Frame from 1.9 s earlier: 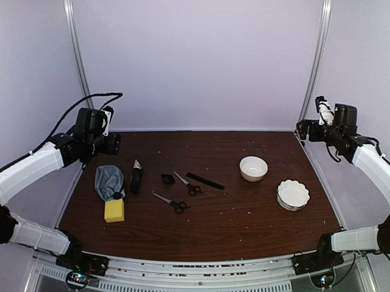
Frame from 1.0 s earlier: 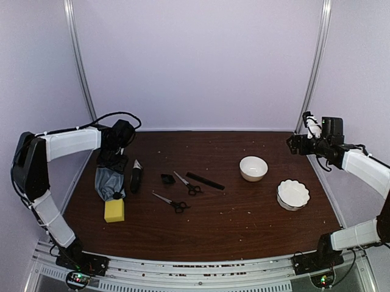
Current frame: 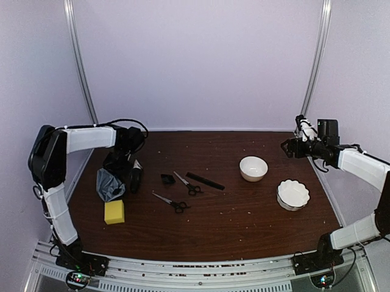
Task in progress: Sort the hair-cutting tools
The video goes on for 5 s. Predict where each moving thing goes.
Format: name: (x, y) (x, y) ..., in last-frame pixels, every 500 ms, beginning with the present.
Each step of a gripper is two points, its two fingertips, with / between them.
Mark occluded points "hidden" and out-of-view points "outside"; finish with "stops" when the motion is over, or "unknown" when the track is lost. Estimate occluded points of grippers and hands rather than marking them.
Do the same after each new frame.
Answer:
grey zippered pouch: (110, 184) (156, 152) (176, 147) (196, 143) (200, 144) (214, 145) (235, 155) (228, 174) (224, 187) (222, 196) (223, 196)
left gripper: (112, 170)/(116, 173) (153, 141)/(153, 144) (174, 141)/(174, 144) (195, 141)/(195, 145) (199, 141)/(199, 145) (207, 142)/(205, 154) (152, 145)/(154, 158) (129, 165)/(145, 167) (125, 172)/(142, 172) (130, 173)/(140, 174) (129, 170)/(140, 173)
right gripper: (281, 145)/(288, 157) (262, 130)/(276, 143) (234, 134)/(248, 144) (207, 139)/(220, 146) (203, 135)/(210, 140) (217, 134)/(219, 138) (236, 148)/(238, 150) (231, 171)/(234, 173) (225, 185)/(228, 187) (220, 194)/(223, 196) (217, 197)/(220, 198)

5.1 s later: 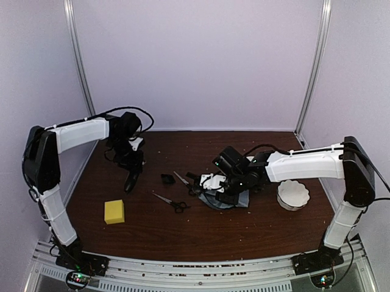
grey zippered pouch: (223, 196) (225, 196) (227, 196) (222, 190) (223, 205) (220, 214) (221, 216) (211, 214) (208, 208) (206, 202) (207, 203)
black hair clipper: (134, 175) (161, 165) (176, 162) (198, 170) (228, 187) (235, 202) (221, 215) (210, 215) (207, 208) (205, 199) (205, 200)
left gripper: (129, 170)/(140, 172) (160, 166)/(167, 162) (175, 168)/(183, 162) (198, 183)/(201, 175) (221, 198)/(225, 190) (227, 210)/(231, 200) (215, 222)/(218, 212) (204, 225)/(208, 213) (200, 218)/(204, 208) (199, 210)/(200, 200) (198, 211)/(200, 201)
right gripper: (216, 197)/(219, 199) (221, 197)/(225, 199) (230, 199)/(233, 201) (230, 183)/(234, 185) (234, 195)/(238, 197) (233, 197)/(237, 199) (230, 202)/(235, 204) (217, 196)/(225, 197) (227, 188)/(235, 187) (230, 197)/(235, 198) (229, 198)/(233, 200)

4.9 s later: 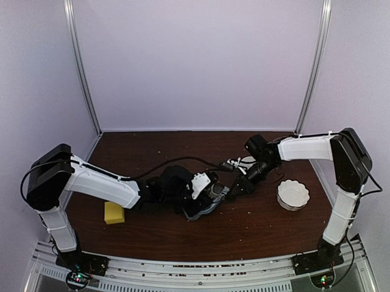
grey zippered pouch: (206, 203) (209, 207) (208, 208) (208, 209) (210, 209) (212, 207) (212, 206) (212, 205) (214, 190) (216, 195) (215, 200)
black hair clipper: (205, 200) (202, 203) (204, 206) (208, 207) (212, 206) (214, 205) (214, 205) (214, 204) hidden hidden hidden
left gripper: (199, 210)/(200, 201) (193, 213)/(196, 203) (195, 215)/(198, 205) (202, 217)/(205, 206) (206, 216)/(210, 204) (204, 211)/(209, 200) (200, 204)/(203, 196) (195, 196)/(197, 192) (189, 182)/(190, 179) (190, 186)/(190, 184) (190, 190)/(190, 188)
right gripper: (227, 197)/(232, 199) (235, 204)/(240, 206) (235, 204)/(239, 206) (237, 205)/(241, 207) (238, 204)/(243, 205) (239, 203)/(243, 204) (240, 202)/(244, 203) (240, 201)/(244, 202) (244, 191)/(247, 192) (246, 194)/(249, 195) (247, 204)/(251, 204)

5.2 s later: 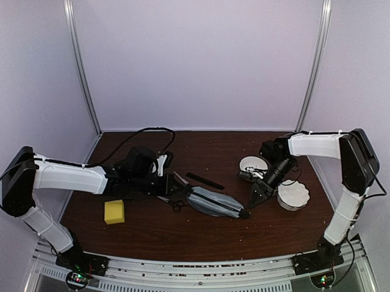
grey zippered pouch: (215, 203) (213, 197) (208, 190) (214, 205) (240, 191) (211, 199) stops
left gripper: (190, 192)/(190, 189) (187, 188)/(187, 185) (182, 182)/(184, 178) (176, 187)/(190, 172) (166, 170)/(178, 151) (175, 186)/(179, 176) (185, 200)/(188, 192) (180, 202)/(181, 194) (164, 176)/(168, 167) (148, 124)/(162, 108) (140, 111)/(161, 91)
right gripper: (247, 208)/(252, 207) (241, 202)/(246, 203) (238, 181)/(241, 182) (236, 189)/(239, 190) (235, 177)/(239, 178) (233, 177)/(236, 179) (236, 191)/(240, 193) (237, 194)/(241, 196) (240, 187)/(245, 188) (245, 174)/(252, 174) (245, 171)/(252, 171)

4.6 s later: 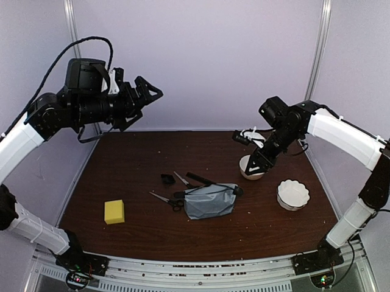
left gripper: (142, 115)/(163, 94) (139, 109)/(160, 89) (143, 155)/(156, 140) (149, 193)/(156, 179) (160, 199)/(168, 189) (172, 205)/(183, 198) (172, 208)/(184, 200) (171, 209)/(182, 202) (172, 208)/(178, 204) (159, 212)/(165, 208) (151, 215)/(157, 211)
right gripper: (245, 173)/(252, 173) (245, 170)/(252, 170) (245, 158)/(258, 161) (246, 149)/(263, 156) (249, 156)/(268, 164) (252, 166)/(272, 174) (252, 167)/(272, 175) (251, 169)/(271, 176) (250, 172)/(270, 178) (250, 175)/(269, 180) (250, 177)/(268, 181)

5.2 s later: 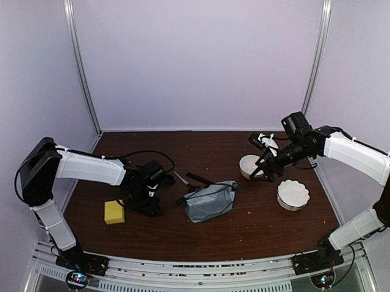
black-handled scissors: (149, 206) (156, 204) (159, 211) (160, 220) (160, 223) (160, 223) (155, 215) (159, 197) (189, 183) (194, 186) (194, 186)
left gripper: (153, 215)/(159, 212) (151, 212)/(156, 210) (154, 214)/(158, 211) (157, 216)/(162, 212) (159, 221)/(164, 218) (157, 227)/(164, 226) (153, 219)/(157, 218) (156, 201)/(159, 199) (185, 188)/(188, 186) (190, 189)/(193, 187) (190, 190)/(193, 187)
right gripper: (250, 178)/(268, 181) (248, 179)/(267, 182) (248, 180)/(266, 183) (248, 181)/(266, 184) (247, 182)/(266, 185) (247, 183)/(265, 186) (247, 184)/(265, 187) (241, 180)/(260, 182) (225, 173)/(245, 173) (211, 180)/(232, 186) (203, 182)/(225, 192)

